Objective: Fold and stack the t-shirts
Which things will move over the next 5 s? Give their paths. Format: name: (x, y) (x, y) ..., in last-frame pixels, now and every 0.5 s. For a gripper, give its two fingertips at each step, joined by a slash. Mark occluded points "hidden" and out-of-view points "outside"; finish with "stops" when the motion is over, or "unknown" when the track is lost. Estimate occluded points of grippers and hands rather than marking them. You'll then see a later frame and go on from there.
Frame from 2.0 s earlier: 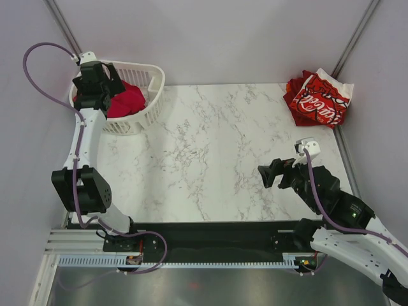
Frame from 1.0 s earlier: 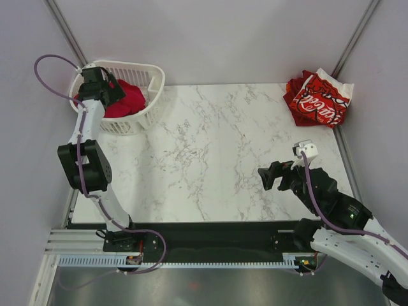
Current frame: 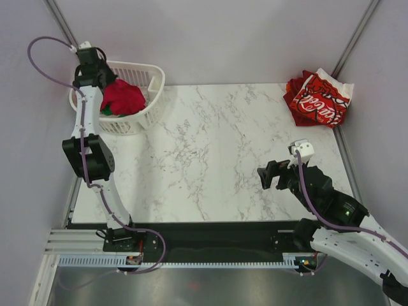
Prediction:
plain crimson t-shirt: (120, 98) (182, 138) (213, 160) (215, 163) (215, 163) (222, 164) (234, 165) (246, 166) (249, 166) stops
robot's left gripper: (114, 75)/(114, 75) (61, 26)/(88, 23) (126, 140)/(144, 132) (127, 161)/(146, 154) (127, 164)/(145, 157) (127, 164)/(146, 158) (128, 164)/(147, 158) (129, 164)/(147, 158) (137, 164)/(152, 160) stops
robot's right gripper: (258, 169)/(280, 163) (264, 166)/(287, 161) (262, 164)/(285, 160) (212, 196)/(232, 187) (190, 182)/(206, 176) (200, 173)/(209, 169) (211, 169)/(211, 169) (269, 160)/(284, 164) (248, 182)/(267, 184) (209, 210)/(227, 202) (227, 206)/(227, 206)

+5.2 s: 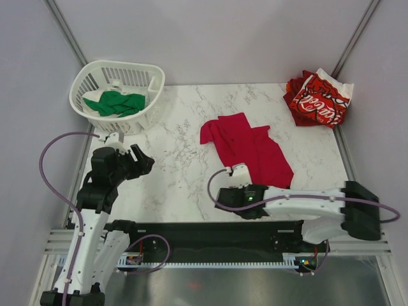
plain crimson t-shirt: (251, 164) (249, 155) (249, 154) (249, 154) (245, 156) (248, 162) (259, 179) (261, 198) (256, 200) stops
robot's left gripper: (139, 164)/(153, 160) (173, 157)/(191, 155) (194, 143)/(209, 141) (203, 140)/(205, 139) (196, 141)/(196, 141) (152, 121)/(152, 121) (150, 174)/(160, 175) (153, 184)/(168, 183) (207, 168)/(220, 170) (226, 171)/(236, 174) (229, 176)/(236, 179)
robot's right gripper: (246, 200)/(246, 200) (279, 177)/(279, 177) (286, 173)/(286, 173) (286, 173)/(286, 173) (288, 167)/(288, 167) (333, 137)/(333, 137) (333, 138)/(333, 138) (321, 150)/(321, 150) (303, 159)/(303, 159) (306, 162)/(306, 162) (309, 162)/(309, 162)

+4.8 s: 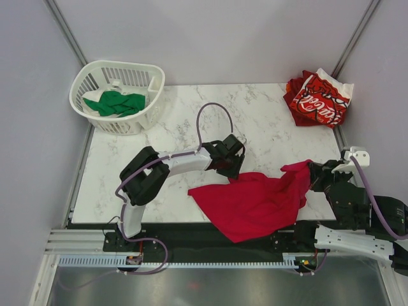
plain crimson t-shirt: (255, 201) (255, 201) (254, 196) (248, 190) (236, 184) (225, 178) (220, 169) (218, 163) (216, 156) stops
robot's left gripper: (230, 175)/(237, 178) (228, 174)/(235, 177) (228, 174)/(228, 174) (200, 132)/(200, 132) (147, 130)/(147, 130) (165, 117)/(165, 117) (149, 118)/(149, 118) (95, 113)/(95, 113) (144, 87)/(144, 87) (138, 101)/(153, 101) (155, 166)/(166, 165)
robot's right gripper: (308, 162)/(308, 162) (309, 162)/(309, 162) (308, 162)/(308, 162) (330, 142)/(330, 142) (337, 127)/(337, 127) (274, 109)/(274, 109) (294, 78)/(294, 78) (321, 70)/(321, 70) (262, 70)/(265, 69) (264, 91)/(283, 92) (236, 141)/(255, 139)

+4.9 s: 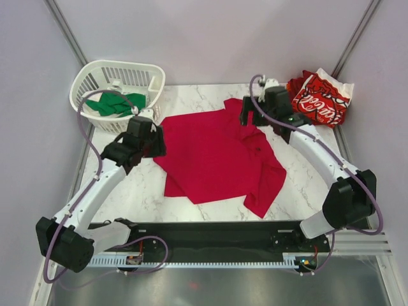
plain crimson t-shirt: (217, 157) (217, 157) (217, 156) (217, 156) (217, 156) (217, 156) (211, 144) (222, 146) (225, 158) (231, 161) (240, 151)
robot's left gripper: (152, 149)/(165, 148) (158, 190)/(169, 187) (167, 195)/(170, 194) (168, 179)/(168, 179) (168, 179)/(168, 179) (167, 180)/(167, 180) (148, 142)/(148, 142) (74, 115)/(74, 115) (85, 110)/(85, 110) (128, 111)/(142, 110) (133, 96)/(151, 94)
robot's right gripper: (240, 118)/(259, 118) (241, 156)/(260, 154) (245, 175)/(264, 174) (250, 196)/(267, 200) (255, 209)/(268, 213) (259, 211)/(259, 211) (265, 144)/(265, 144) (349, 91)/(349, 91) (349, 64)/(349, 64) (263, 65)/(284, 67) (264, 60)/(286, 64)

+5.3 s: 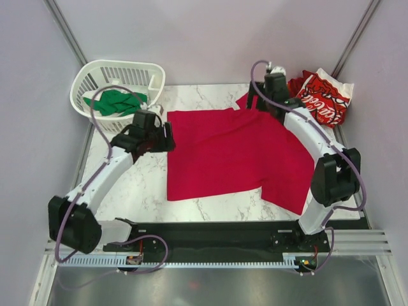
plain crimson t-shirt: (240, 151) (240, 151) (233, 152) (226, 155) (226, 156) (229, 156) (231, 155) (233, 153) (235, 152) (236, 150) (237, 148)
robot's left gripper: (161, 146)/(175, 145) (179, 158)/(190, 157) (166, 159)/(176, 157) (154, 159)/(164, 157) (162, 168)/(173, 167) (164, 175)/(175, 174) (159, 183)/(170, 181) (161, 185)/(170, 182) (169, 190)/(176, 189) stops
robot's right gripper: (249, 103)/(269, 105) (232, 132)/(250, 134) (212, 151)/(230, 150) (193, 159)/(211, 157) (224, 141)/(244, 140) (245, 138)/(262, 141) (257, 129)/(273, 134) (239, 101)/(256, 105) (243, 97)/(258, 101) (257, 92)/(271, 99) (248, 91)/(261, 96)

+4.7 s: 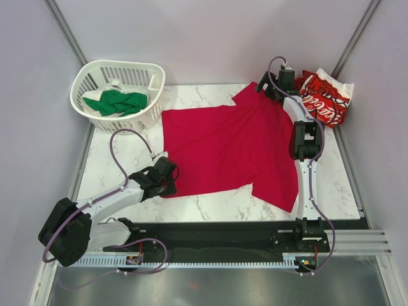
plain crimson t-shirt: (237, 148) (238, 148) (238, 148) (238, 148) (238, 148) (238, 147) (238, 147) (237, 147) (234, 145) (231, 152) (228, 156)
robot's left gripper: (172, 190)/(175, 190) (168, 185)/(178, 182) (165, 190)/(176, 187) (157, 200)/(168, 196) (158, 197)/(166, 194) (164, 186)/(164, 186) (164, 184)/(164, 184) (165, 185)/(165, 185) (164, 181)/(164, 181) (157, 185)/(157, 185) (152, 192)/(152, 192)
robot's right gripper: (256, 89)/(270, 96) (247, 95)/(262, 101) (278, 110)/(298, 120) (267, 152)/(285, 160) (266, 164)/(285, 171) (279, 176)/(298, 189) (281, 200)/(298, 212) (279, 201)/(283, 204) (287, 188)/(287, 188) (293, 190)/(293, 190) (285, 193)/(285, 193)

